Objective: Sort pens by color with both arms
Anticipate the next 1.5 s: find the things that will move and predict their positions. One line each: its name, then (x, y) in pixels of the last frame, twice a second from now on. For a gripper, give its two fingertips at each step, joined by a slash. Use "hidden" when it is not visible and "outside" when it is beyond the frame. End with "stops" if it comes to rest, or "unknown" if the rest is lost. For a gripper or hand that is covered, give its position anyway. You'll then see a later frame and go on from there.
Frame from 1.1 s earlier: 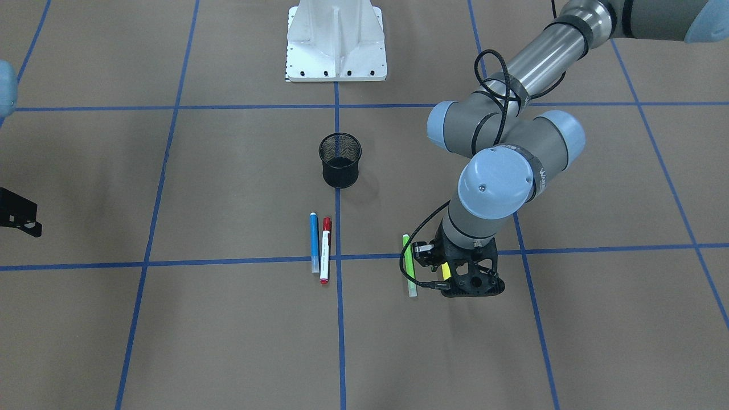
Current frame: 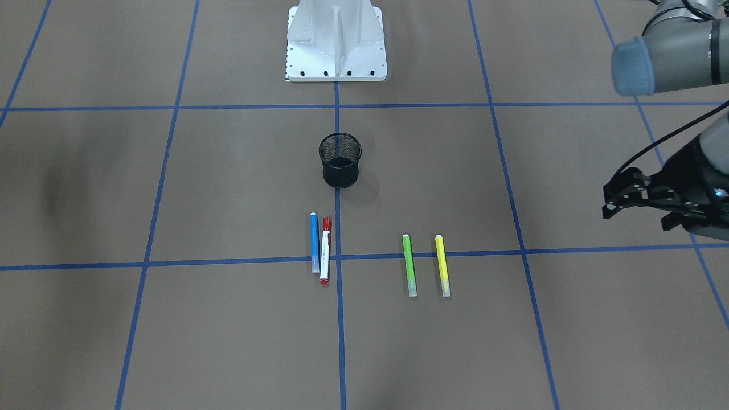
robot's left gripper: (655, 226)/(600, 215) outside/(703, 201) outside outside

